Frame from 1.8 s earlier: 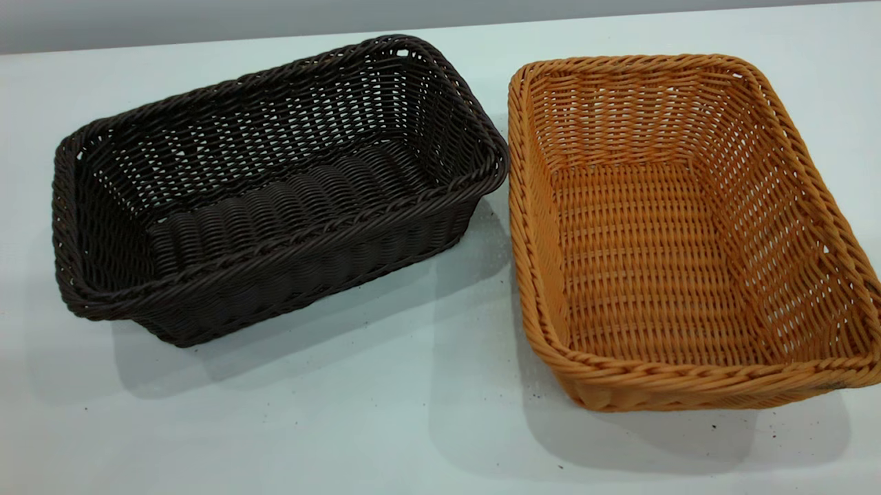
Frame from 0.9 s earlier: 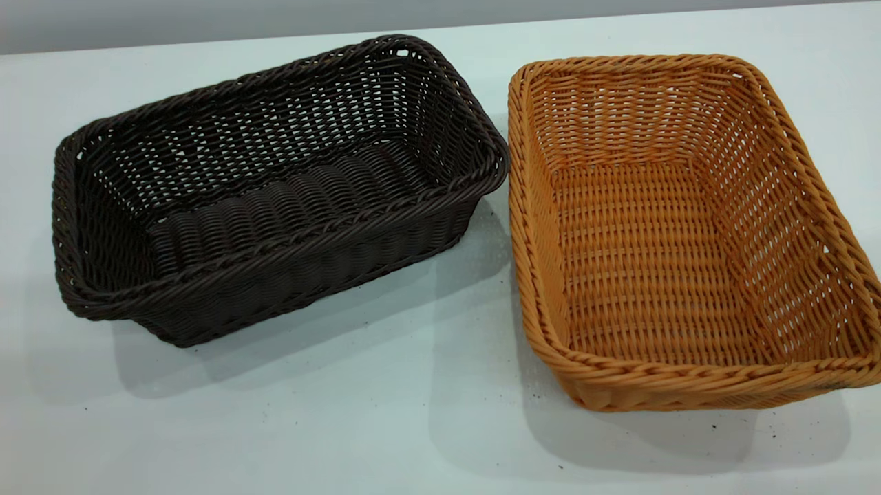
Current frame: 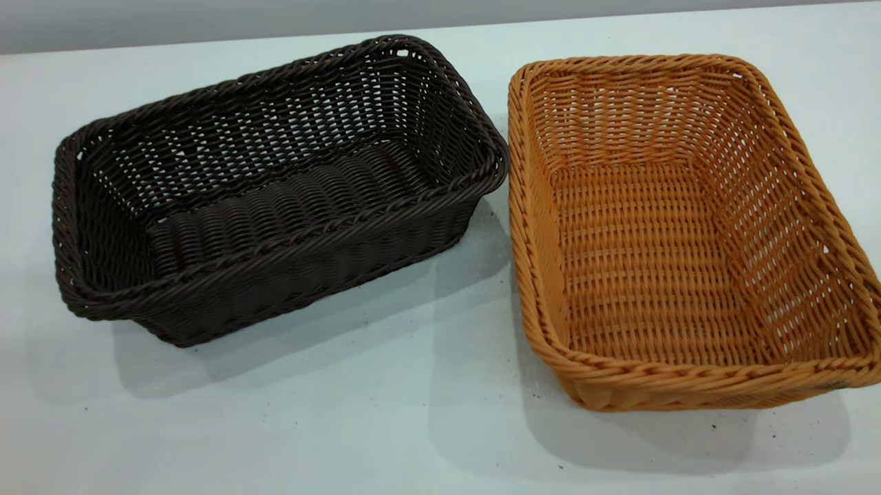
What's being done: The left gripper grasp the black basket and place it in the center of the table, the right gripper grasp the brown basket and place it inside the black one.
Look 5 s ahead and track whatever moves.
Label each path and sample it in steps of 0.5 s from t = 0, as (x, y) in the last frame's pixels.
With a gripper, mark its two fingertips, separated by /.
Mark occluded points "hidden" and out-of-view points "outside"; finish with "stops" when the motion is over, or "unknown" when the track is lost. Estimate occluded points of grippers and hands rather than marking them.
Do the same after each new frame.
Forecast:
right gripper: outside outside outside outside outside outside outside outside (796, 78)/(868, 146) (701, 238)/(834, 321) (687, 307)/(825, 387)

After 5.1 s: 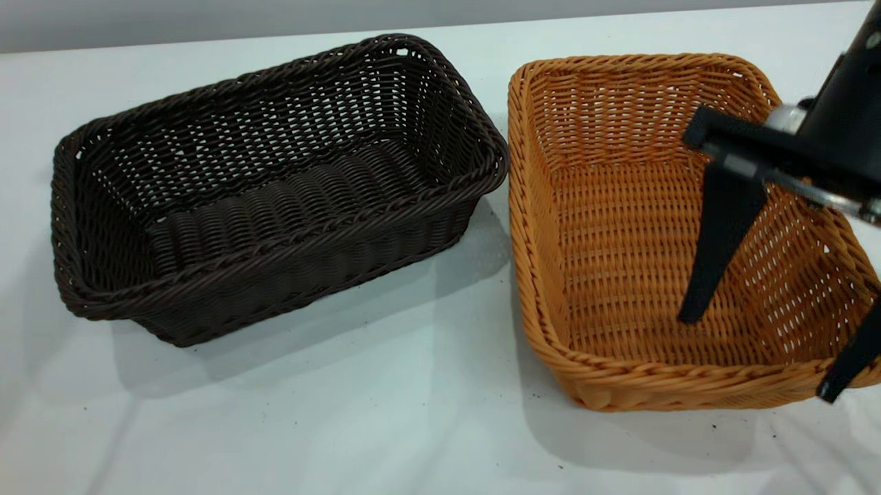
black wicker basket: (281, 193) (281, 192) (279, 192) (260, 183) (236, 178) (194, 188) (167, 210) (154, 221) stops
brown wicker basket: (686, 232) (685, 232) (683, 222) (644, 175) (596, 136) (544, 118) (575, 57) (626, 7) (671, 2) (637, 4) (635, 5)
left gripper: outside outside outside outside outside outside outside outside (155, 83)/(138, 37) (197, 201)/(177, 143) (204, 236)/(184, 179)
right gripper: (687, 320)/(825, 399) (684, 349)/(817, 424) (670, 344)/(794, 414) (638, 278)/(739, 340) (632, 215)/(710, 273) (657, 181)/(679, 215) (700, 93)/(718, 110) outside outside outside outside

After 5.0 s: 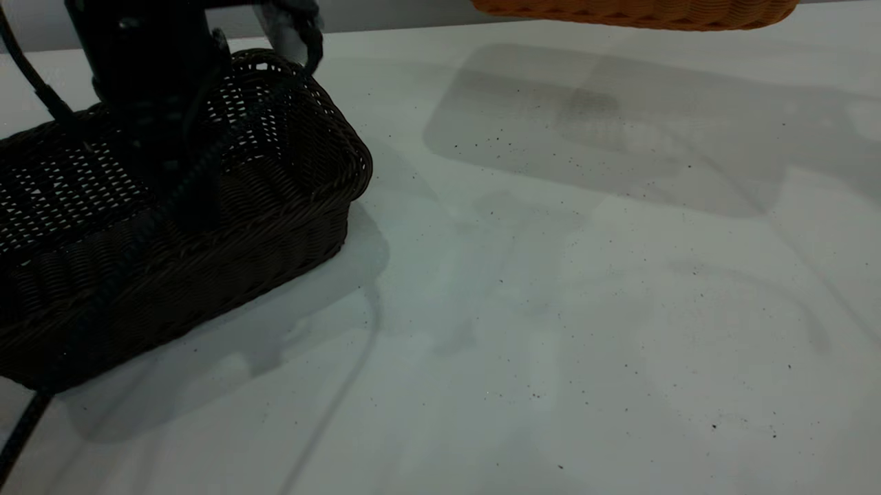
black wicker basket: (154, 221) (154, 227) (152, 218) (150, 210) (172, 208) (268, 228) (365, 247) (370, 249) (373, 245) (380, 243) (380, 243)
brown wicker basket: (635, 5) hidden hidden hidden (681, 0) (681, 0) (681, 0) (642, 3) stops
left gripper: (202, 234)/(182, 176) (223, 259)/(207, 216) (220, 260)/(207, 224) (217, 261)/(207, 231) (236, 272)/(230, 247) (326, 317)/(323, 291) (416, 362)/(416, 336) (432, 366)/(430, 338) (412, 363)/(414, 336) (416, 363)/(420, 332) (427, 315)/(432, 277)

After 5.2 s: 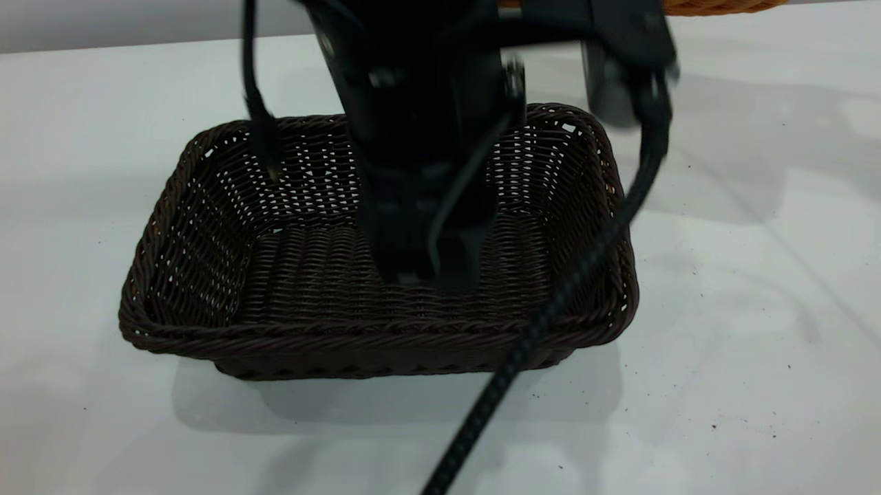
brown wicker basket: (643, 3) (552, 6) (461, 10) (370, 14) (351, 87) (338, 148) (338, 151) (341, 154) (346, 161) (352, 181) (355, 193)
right gripper: outside outside outside outside outside (570, 91)/(600, 94) (565, 103)/(594, 106) (557, 120)/(585, 123) (553, 123)/(592, 129) (543, 136)/(609, 148) (540, 88)/(624, 102)

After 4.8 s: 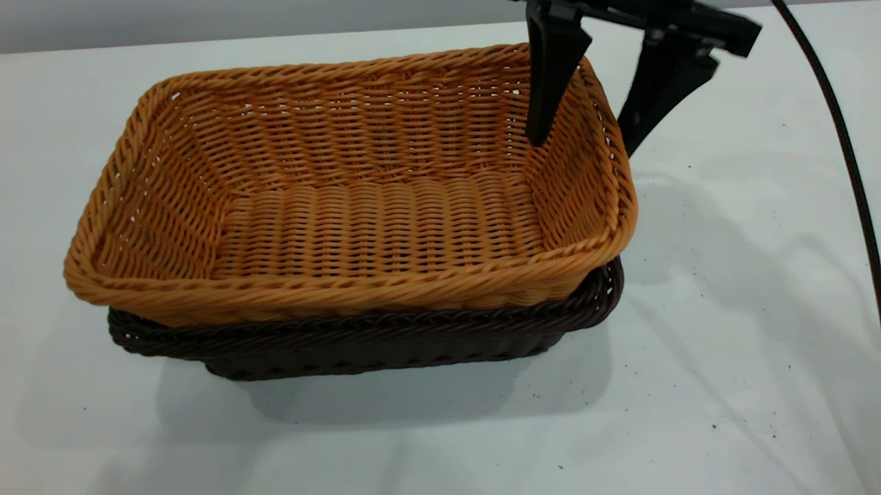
right gripper: (537, 143)/(619, 159) (543, 5)/(630, 17) outside outside outside outside outside outside outside outside outside

